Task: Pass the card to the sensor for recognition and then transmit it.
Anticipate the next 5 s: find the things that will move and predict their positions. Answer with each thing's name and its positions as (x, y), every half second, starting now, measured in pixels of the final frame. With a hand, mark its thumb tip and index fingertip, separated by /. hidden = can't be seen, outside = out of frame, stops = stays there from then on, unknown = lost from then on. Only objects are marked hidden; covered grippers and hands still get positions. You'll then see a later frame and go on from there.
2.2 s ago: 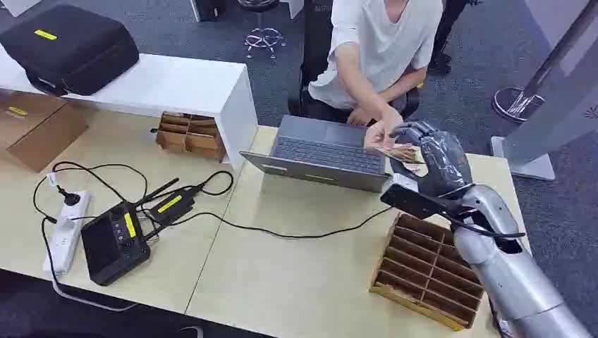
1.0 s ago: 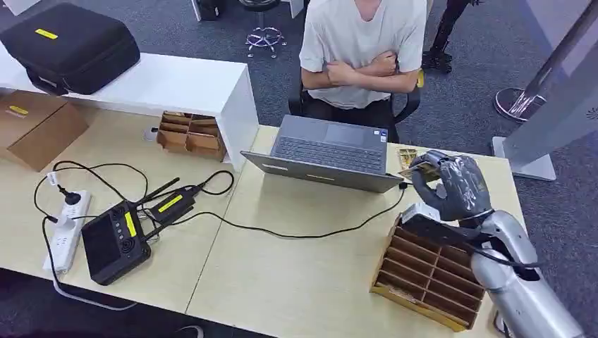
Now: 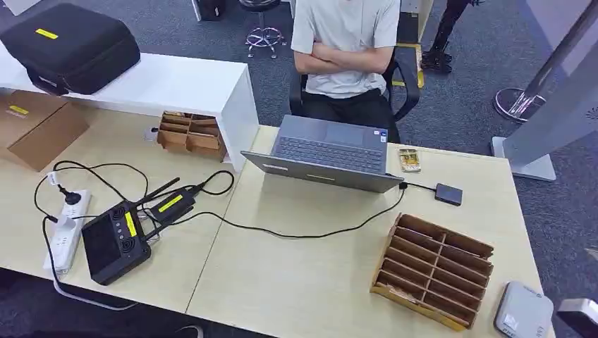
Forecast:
yellow printed card: (594, 253) hidden hidden (592, 298) (564, 314) (544, 324) (534, 327) (553, 247) (559, 156) (519, 131) (478, 106)
grey card reader: (522, 313) (522, 313) (522, 313) (522, 313) (522, 313) (514, 310) (493, 303) (485, 300) stops
robot hand: outside outside outside outside outside (544, 330)/(538, 314) (542, 330)/(536, 316) (556, 249)/(556, 238) (556, 156)/(561, 141) (520, 125)/(522, 98) (483, 94)/(482, 55)
human hand on the left: outside outside outside outside outside outside outside outside (363, 92)/(358, 100) (358, 97)/(354, 105) (353, 102)/(349, 110)
human hand on the right: (320, 43)/(312, 47) (318, 42)/(311, 46) (318, 44)/(311, 48) (318, 46)/(310, 49) (317, 47)/(310, 51) (317, 48)/(309, 52) (316, 49)/(309, 53) (319, 48)/(311, 52) (338, 52)/(332, 56) (378, 65)/(380, 70) (418, 79)/(427, 83)

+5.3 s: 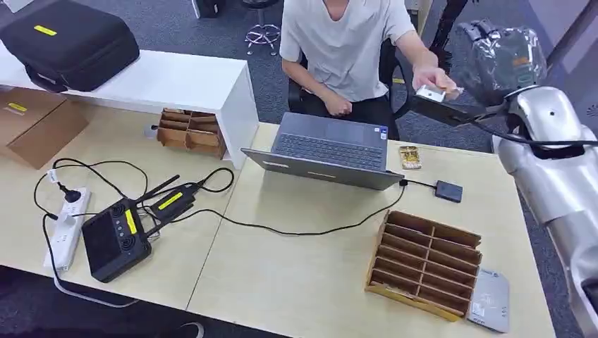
yellow printed card: (454, 91) (421, 139) (408, 158) stops
robot hand: (462, 75)/(459, 30) (451, 123)/(458, 67) (445, 203)/(465, 147) (442, 278)/(469, 231) (423, 316)/(452, 269) (396, 323)/(424, 272) (373, 325)/(400, 271) (371, 318)/(393, 266) (381, 312)/(405, 260) (398, 309)/(420, 258) (404, 309)/(425, 260)
human hand on the right: (442, 87)/(456, 91) (419, 120)/(429, 124) (403, 141)/(419, 146) (401, 152)/(416, 162) (381, 132)/(389, 143) (343, 87)/(342, 95) (313, 50)/(306, 55) stops

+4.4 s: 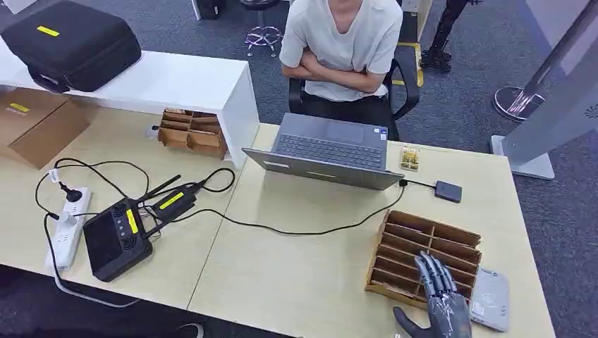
yellow printed card: (395, 292) (395, 292) (395, 292) (395, 292) (395, 292) (395, 292) (395, 292) (398, 290) (396, 289) (394, 289) (405, 258)
robot hand: (395, 309)/(417, 258) (403, 309)/(425, 260) (404, 310)/(426, 261) (401, 307)/(428, 258) (398, 306)/(428, 256) (393, 308)/(420, 259) (382, 309)/(404, 262) (392, 291)/(387, 283) (390, 290)/(385, 281) (386, 290)/(383, 282) (396, 259)/(394, 250)

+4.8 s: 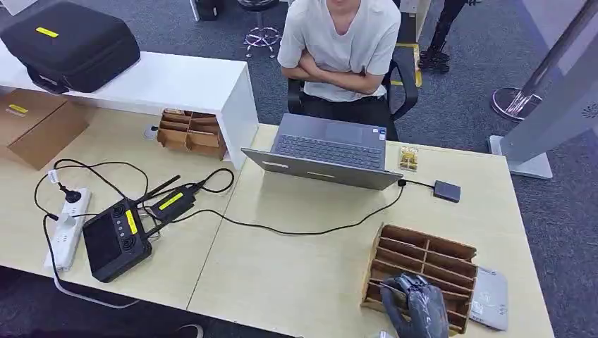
yellow printed card: (392, 289) (419, 224) (430, 173) (430, 132) (401, 82) hidden hidden hidden hidden (416, 159) (416, 159)
robot hand: (384, 290)/(382, 282) (410, 222)/(408, 213) (420, 170)/(419, 160) (420, 128)/(420, 117) (393, 84)/(395, 67) (390, 96)/(392, 62) (387, 107)/(388, 56) (384, 117)/(385, 51) outside outside outside
human hand on the left: outside outside outside (347, 111)/(343, 119) (347, 111)/(343, 119) (347, 111)/(343, 119) (347, 111)/(343, 119) (347, 111)/(344, 118) (350, 108)/(347, 117) (353, 103)/(350, 113) (356, 88)/(357, 100)
human hand on the right: (307, 54)/(300, 59) (307, 55)/(299, 61) (338, 85)/(341, 86) (392, 133)/(412, 126) (384, 112)/(392, 101) outside outside outside outside (351, 114)/(355, 120) (352, 90)/(346, 104)

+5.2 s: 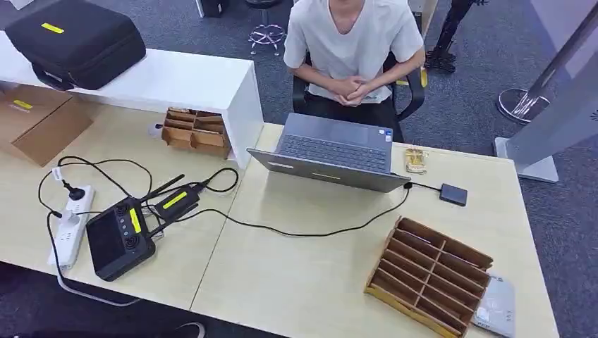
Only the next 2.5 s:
human hand on the left: (358, 81)/(361, 95) (353, 75)/(357, 91) (351, 74)/(358, 89) (352, 68)/(363, 78) (353, 56)/(363, 64) (352, 48)/(363, 56)
human hand on the right: (352, 81)/(342, 97) (350, 75)/(344, 96) (350, 76)/(340, 95) (350, 67)/(341, 81) (351, 53)/(343, 64) (351, 47)/(342, 55)

